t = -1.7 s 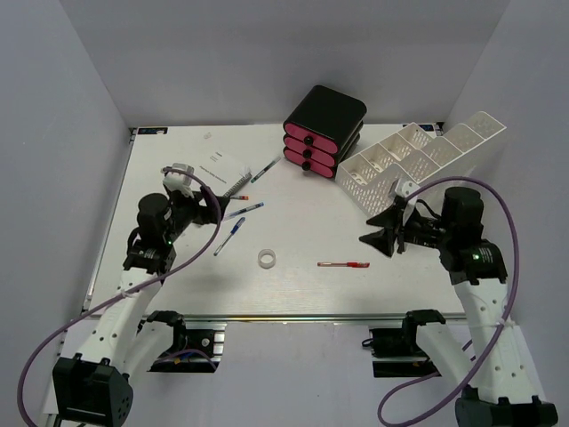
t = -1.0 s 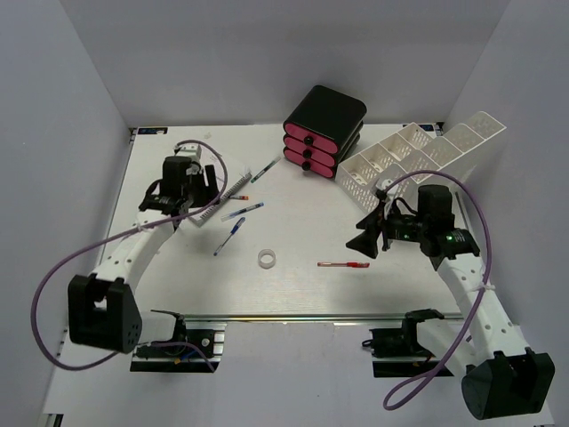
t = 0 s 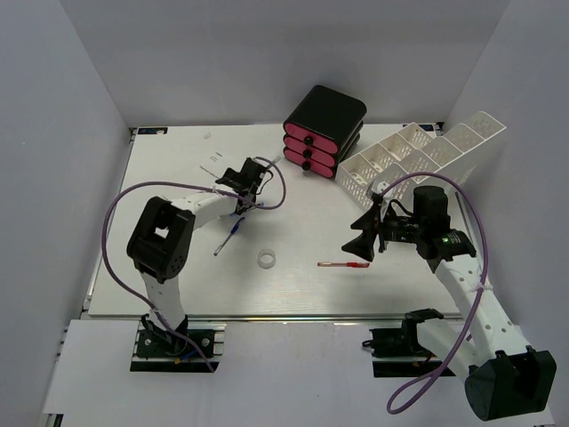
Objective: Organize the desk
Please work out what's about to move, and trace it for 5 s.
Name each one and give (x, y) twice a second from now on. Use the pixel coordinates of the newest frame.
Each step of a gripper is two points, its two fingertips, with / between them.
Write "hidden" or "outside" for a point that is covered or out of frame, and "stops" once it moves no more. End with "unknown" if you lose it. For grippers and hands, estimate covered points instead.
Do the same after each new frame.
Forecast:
white paper booklet: (210, 186) (210, 186) (209, 185) (208, 184) (206, 175) (210, 168) (225, 175) (244, 199) (261, 211) (275, 203) (287, 190)
robot's left gripper: (214, 195)/(227, 204) (215, 198)/(225, 205) (208, 197)/(216, 203) (209, 201)/(210, 201) (202, 176)/(203, 177) (202, 156)/(203, 157) (221, 156)/(222, 156) (240, 181)/(242, 181) (255, 196)/(256, 197) (269, 184)/(270, 184) (274, 170)/(275, 169)
robot's right gripper: (341, 246)/(349, 227) (341, 246)/(350, 226) (342, 246)/(350, 226) (342, 246)/(351, 225) (342, 246)/(351, 225) (342, 246)/(351, 225) (342, 245)/(352, 226) (340, 247)/(349, 228) (335, 251)/(342, 234) (318, 255)/(323, 243) (306, 239)/(315, 230)

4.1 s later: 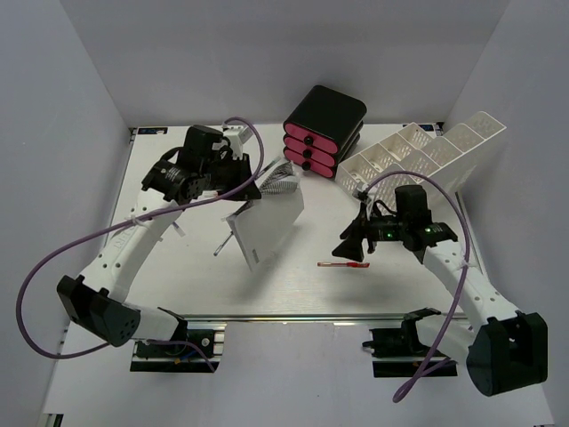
white paper booklet: (266, 213) (278, 200) (291, 186) (297, 174) (300, 163) (311, 155) (334, 136) (384, 81) (416, 74) (421, 95) (409, 127)
robot's left gripper: (260, 195)/(261, 195) (271, 180)/(272, 180) (276, 165)/(277, 165) (280, 153)/(281, 153) (279, 144)/(279, 144) (280, 144)/(280, 143) (281, 145)/(282, 145) (262, 143)/(277, 139) (246, 173)/(263, 172) (242, 190)/(259, 194) (240, 201)/(257, 207)
robot's right gripper: (331, 252)/(338, 237) (313, 253)/(320, 241) (305, 229)/(314, 221) (303, 212)/(312, 208) (312, 184)/(318, 182) (327, 161)/(328, 158) (346, 147)/(346, 147) (384, 96)/(384, 96) (417, 84)/(417, 84) (421, 105)/(421, 105) (410, 136)/(410, 136)

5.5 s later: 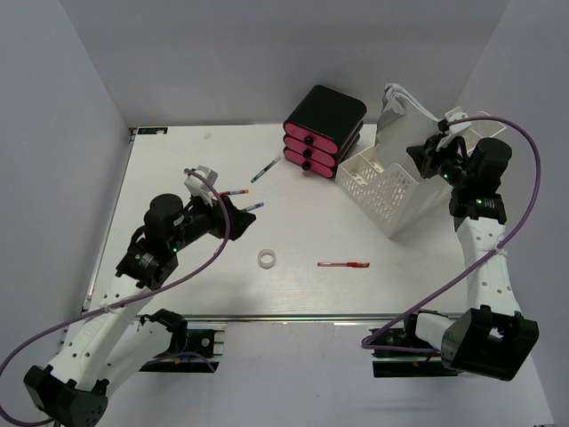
white paper booklet: (406, 141) (401, 146) (385, 173) stops
pink drawer with black knob: (323, 124) (323, 124) (323, 124) (323, 124) (323, 124) (323, 124) (323, 124) (323, 124) (321, 126) (316, 133) (310, 140)
robot's left gripper: (238, 207)/(255, 215) (236, 209)/(254, 216) (236, 209)/(253, 216) (236, 206)/(254, 213) (260, 200)/(260, 200) (270, 176)/(284, 176) (291, 152)/(306, 152) (298, 140)/(314, 140) (302, 139)/(315, 139) (303, 143)/(311, 142) (292, 156)/(301, 156)
robot's right gripper: (409, 147)/(409, 147) (405, 153)/(405, 153) (398, 156)/(411, 149) (401, 134)/(418, 123) (346, 162)/(346, 162) (334, 193)/(343, 183) (340, 194)/(342, 191) (340, 194)/(342, 190) (340, 194)/(343, 190) stops

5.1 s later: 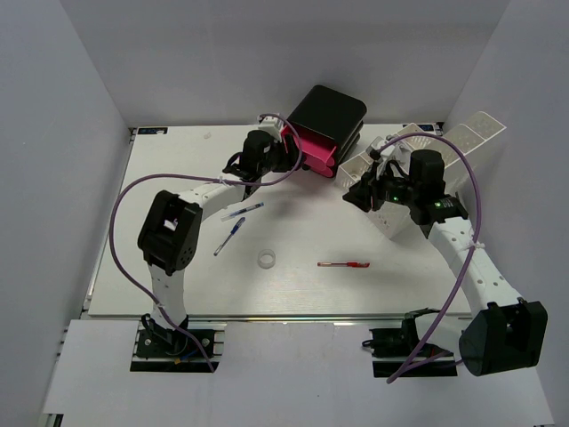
clear tape roll: (267, 259) (267, 259) (267, 259) (267, 259) (267, 259) (267, 257) (273, 240) (306, 155) (309, 142) (293, 161) (292, 162)
robot's left gripper: (289, 157)/(304, 157) (284, 152)/(304, 152) (281, 161)/(281, 161) (252, 252)/(270, 252) (249, 258)/(265, 259) (258, 251)/(264, 251) (265, 242)/(265, 242) (300, 152)/(300, 152) (300, 140)/(300, 140) (290, 138)/(300, 136) (266, 173)/(266, 173)
robot's right gripper: (343, 196)/(348, 189) (341, 200)/(350, 188) (344, 198)/(350, 189) (344, 198)/(349, 191) (346, 197)/(351, 190) (348, 198)/(353, 191) (350, 198)/(355, 191) (350, 198)/(355, 191) (351, 198)/(356, 190) (352, 197)/(358, 189) (346, 209)/(346, 208)

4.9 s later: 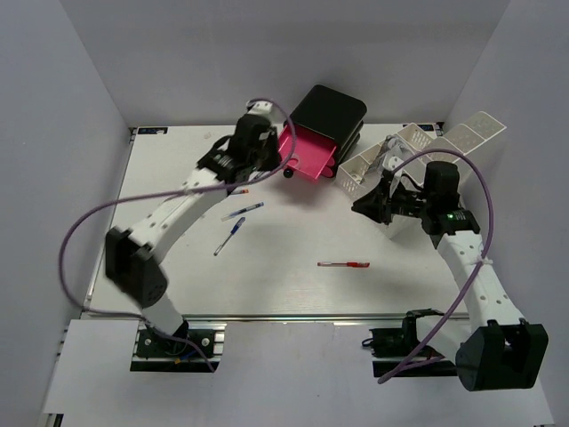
clear tape roll: (292, 162) (292, 164) (292, 164) hidden (304, 141) hidden hidden hidden hidden hidden hidden
pink drawer with black knob: (303, 149) (301, 152) (302, 151) (305, 147) (313, 135) (323, 123) stops
robot's left gripper: (280, 158)/(280, 158) (229, 206)/(249, 209) (221, 204)/(244, 208) (219, 203)/(242, 206) (217, 202)/(241, 205) (217, 202)/(240, 205) (217, 202)/(241, 206) (251, 208)/(267, 212) (290, 172)/(304, 170) (295, 156)/(307, 153) (299, 160)/(310, 156)
robot's right gripper: (350, 207)/(351, 204) (313, 207)/(313, 206) (297, 186)/(297, 186) (299, 170)/(299, 170) (299, 148)/(299, 148) (318, 142)/(318, 142) (316, 151)/(316, 151) (314, 160)/(316, 158) (333, 174)/(336, 169) (346, 173)/(348, 168) (349, 172)/(352, 167)

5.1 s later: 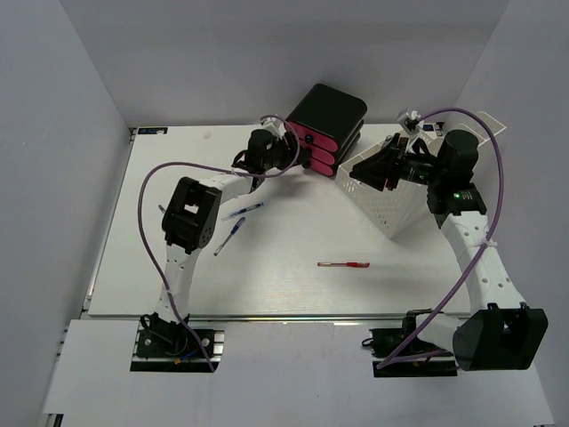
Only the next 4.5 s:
pink drawer with black knob: (321, 136) (321, 136) (320, 137) (315, 144) (313, 147) stops
robot's left gripper: (299, 158)/(311, 155) (302, 155)/(313, 152) (305, 151)/(311, 150) (298, 161)/(304, 160) (293, 168)/(306, 165) (283, 168)/(298, 165) (260, 188)/(260, 188) (228, 203)/(248, 210) (217, 201)/(239, 207) (215, 200)/(238, 207)
robot's right gripper: (350, 172)/(352, 167) (352, 171)/(355, 166) (353, 171)/(356, 166) (353, 171)/(356, 166) (352, 174)/(356, 167) (349, 183)/(353, 171) (326, 204)/(326, 199) (341, 255)/(341, 242) (345, 264)/(345, 250) (344, 271)/(343, 258)

